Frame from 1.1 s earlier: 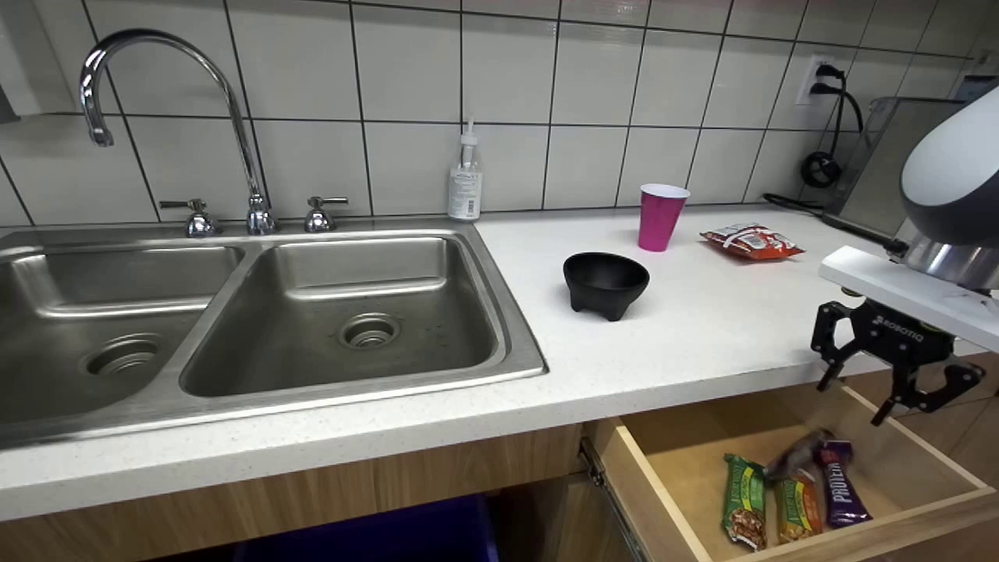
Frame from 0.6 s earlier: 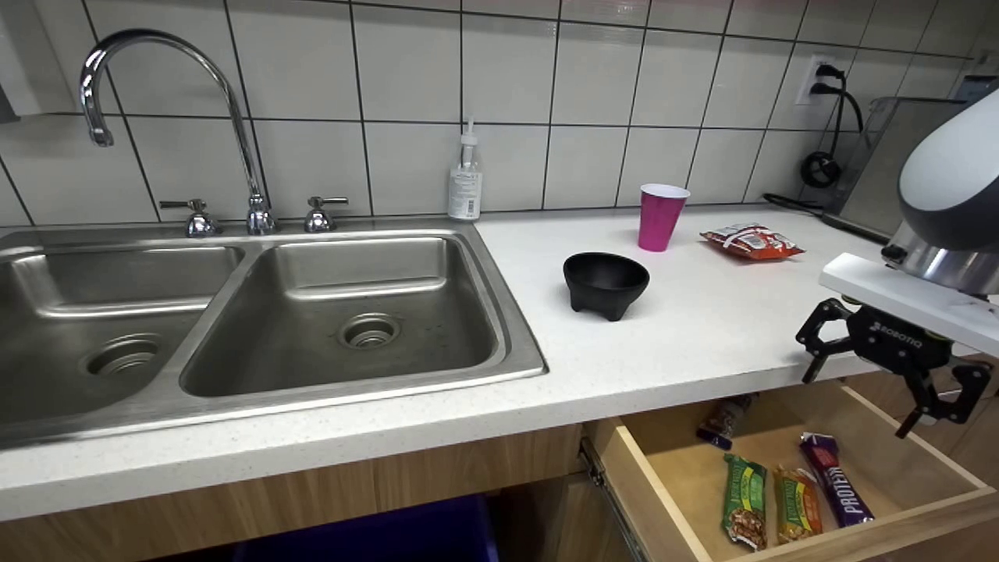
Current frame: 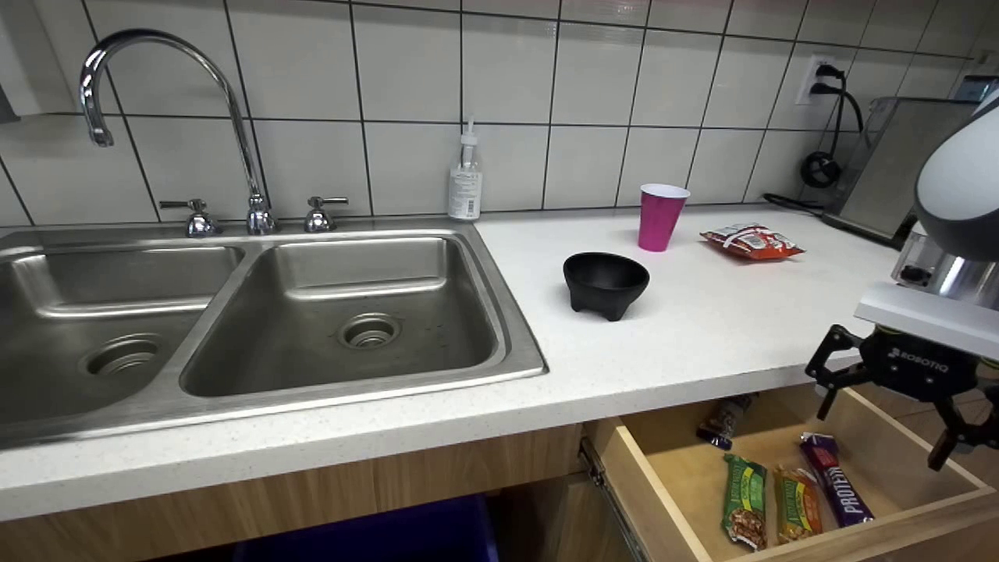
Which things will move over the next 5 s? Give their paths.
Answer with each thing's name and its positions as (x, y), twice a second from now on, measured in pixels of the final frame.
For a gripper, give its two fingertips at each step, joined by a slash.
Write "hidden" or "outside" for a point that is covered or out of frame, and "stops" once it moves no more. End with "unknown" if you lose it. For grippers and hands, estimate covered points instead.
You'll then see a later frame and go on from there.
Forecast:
wooden drawer with metal handle: (788, 478) (788, 478) (788, 478) (788, 478) (788, 478) (787, 477) (764, 473) (736, 467) (714, 461) (700, 457) (688, 452)
dark brown snack bar: (726, 418) (726, 418) (726, 418) (726, 418) (726, 418) (725, 417) (708, 403) (696, 390) hidden hidden hidden
purple protein bar: (835, 479) (835, 479) (835, 479) (835, 479) (835, 479) (834, 478) (810, 456) (785, 431) (770, 415) hidden hidden
green granola bar: (745, 501) (745, 501) (745, 501) (745, 501) (745, 501) (743, 500) (724, 476) (703, 450) (690, 432) hidden hidden
orange and green granola bar: (796, 506) (796, 506) (796, 506) (796, 506) (796, 506) (795, 504) (775, 481) (750, 453) (735, 436) hidden hidden
gripper: (926, 463)/(823, 418) (962, 483)/(847, 445) outside/(886, 486) outside/(941, 525) outside/(968, 560) outside outside/(905, 527) (961, 487)/(865, 488) (919, 458)/(831, 459) (866, 424)/(792, 428) (857, 424)/(790, 431)

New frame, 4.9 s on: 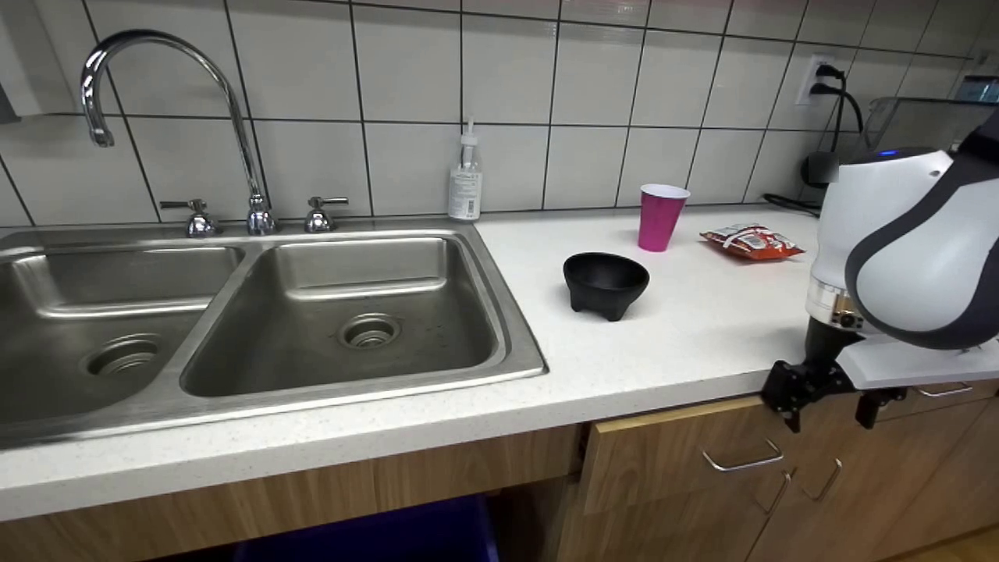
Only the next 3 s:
gripper: (859, 425)/(791, 432) (851, 420)/(784, 425) (847, 429)/(776, 428) (828, 414)/(758, 410) (835, 385)/(762, 377) (839, 364)/(765, 355) (840, 365)/(765, 356)

